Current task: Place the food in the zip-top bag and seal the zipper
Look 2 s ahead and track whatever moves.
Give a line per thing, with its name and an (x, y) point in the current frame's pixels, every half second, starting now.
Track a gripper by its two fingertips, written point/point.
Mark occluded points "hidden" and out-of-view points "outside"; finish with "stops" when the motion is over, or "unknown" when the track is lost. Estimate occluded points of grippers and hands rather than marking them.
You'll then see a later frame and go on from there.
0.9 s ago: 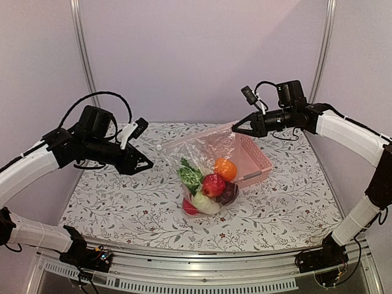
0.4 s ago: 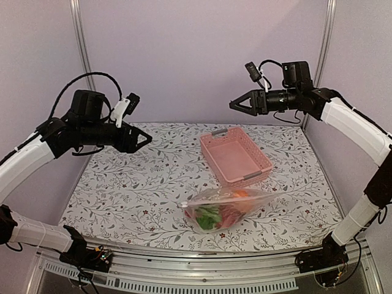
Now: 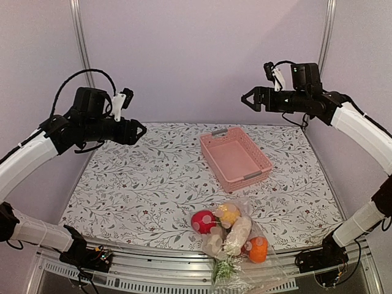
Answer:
clear zip-top bag of toy food: (236, 246) (236, 246) (236, 246) (236, 246) (205, 218)
robot's left gripper: (130, 126)/(145, 130) (160, 153)/(170, 160) (201, 196)/(206, 203) (209, 208)/(209, 208) (176, 171)/(176, 171)
robot's right gripper: (243, 99)/(261, 101) (252, 106)/(272, 107) (249, 114)/(268, 115) (250, 119)/(269, 119) (248, 121)/(267, 121)

